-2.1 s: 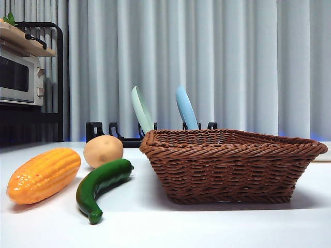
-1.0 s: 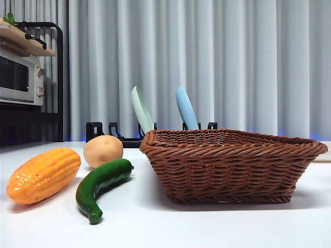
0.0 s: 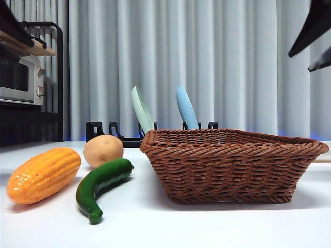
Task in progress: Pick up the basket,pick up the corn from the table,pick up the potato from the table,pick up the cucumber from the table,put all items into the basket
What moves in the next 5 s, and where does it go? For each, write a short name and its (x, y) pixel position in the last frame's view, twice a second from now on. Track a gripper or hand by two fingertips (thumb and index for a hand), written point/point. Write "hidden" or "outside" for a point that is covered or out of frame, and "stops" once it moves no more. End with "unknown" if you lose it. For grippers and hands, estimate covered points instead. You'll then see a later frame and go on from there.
brown wicker basket: (233, 165) (233, 165) (233, 165) (241, 166) (252, 162) (260, 153) (249, 142) (200, 121) (178, 112) (182, 112) (209, 117)
tan potato: (103, 152) (103, 152) (103, 152) (103, 152) (103, 152) (103, 152) (115, 96) (150, 57) (169, 71) (176, 97) (202, 101)
left gripper: (19, 59)/(34, 45) (6, 67)/(44, 35) (5, 67)/(44, 36) (20, 75)/(56, 46) (54, 107)/(88, 86) (86, 153)/(126, 145) (96, 98)/(134, 90) (130, 62)/(170, 50) (139, 63)/(182, 47) (127, 67)/(175, 46) (1, 21)/(54, 11)
right gripper: (290, 55)/(309, 70) (267, 81)/(296, 101) (247, 127)/(276, 138) (257, 146)/(263, 147) (267, 140)/(273, 142) (275, 133)/(282, 134) (265, 122)/(272, 123) (230, 101)/(237, 104) (215, 92)/(221, 96) (217, 93)/(224, 97) (238, 97)/(245, 100)

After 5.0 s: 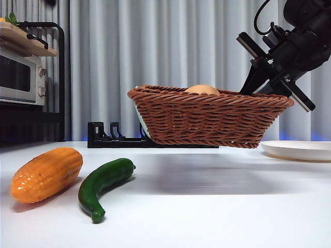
brown wicker basket: (209, 117) (212, 117) (215, 121) (200, 130) (179, 134) (175, 131) (216, 120) (226, 112) (226, 109) (211, 109) (155, 112)
tan potato: (202, 101) (203, 101) (205, 105) (190, 111) (169, 112) (167, 109) (207, 103) (218, 97) (218, 94) (203, 93) (153, 92)
yellow corn cob: (44, 176) (44, 175) (43, 140) (77, 31) (117, 86) (130, 111) (174, 105) (186, 99) (187, 96) (171, 95) (110, 95)
green cucumber: (101, 186) (101, 186) (101, 186) (101, 186) (101, 186) (101, 186) (101, 186) (101, 186) (101, 186) (86, 16) (136, 40)
stack of pastel bowls: hidden hidden hidden hidden hidden hidden hidden hidden hidden (327, 104) (287, 126)
left gripper: (0, 16)/(53, 5) (16, 153)/(82, 145) (6, 149)/(79, 129) (48, 39)/(100, 28) (101, 88)/(138, 84) (110, 92)/(154, 72) (48, 54)/(100, 27) (69, 156)/(128, 143) (86, 184)/(115, 187) (65, 16)/(92, 22) (123, 40)/(143, 43)
right gripper: (238, 97)/(245, 100) (238, 98)/(245, 101) (240, 102)/(247, 105) (225, 108)/(232, 111) (206, 108)/(213, 111) (202, 107)/(210, 110) (243, 99)/(250, 102) (252, 93)/(259, 96) (252, 90)/(259, 93) (238, 89)/(245, 92) (191, 87)/(198, 91)
hand on the left: outside outside outside outside outside outside outside outside outside (319, 83)/(324, 96) (270, 109)/(277, 119)

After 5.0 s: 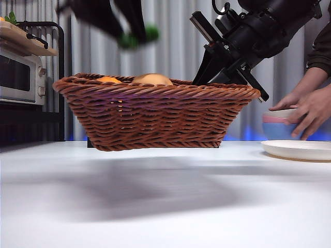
brown wicker basket: (155, 112) (158, 116) (151, 122) (148, 161) stops
tan potato: (152, 91) (164, 95) (164, 106) (164, 145) stops
yellow corn cob: (110, 95) (115, 101) (121, 112) (120, 149) stops
green cucumber: (137, 38) (134, 90) (138, 110) (139, 145) stops
left gripper: (123, 38)/(143, 41) (112, 91)/(148, 86) outside outside outside outside outside outside outside outside outside
right gripper: (191, 87)/(198, 91) (192, 89)/(200, 93) (192, 104)/(200, 107) (188, 138)/(206, 143) (208, 91)/(236, 104) (257, 26)/(267, 30) (293, 12)/(295, 15) (306, 24)/(309, 28) (306, 25)/(309, 29) (307, 27)/(310, 31) (307, 28)/(310, 32)
hand on the left: (269, 109)/(277, 119) (273, 104)/(283, 114) outside outside outside outside outside outside outside outside outside
hand on the right: (291, 106)/(286, 123) (313, 101)/(315, 123) outside outside outside outside outside outside outside outside outside

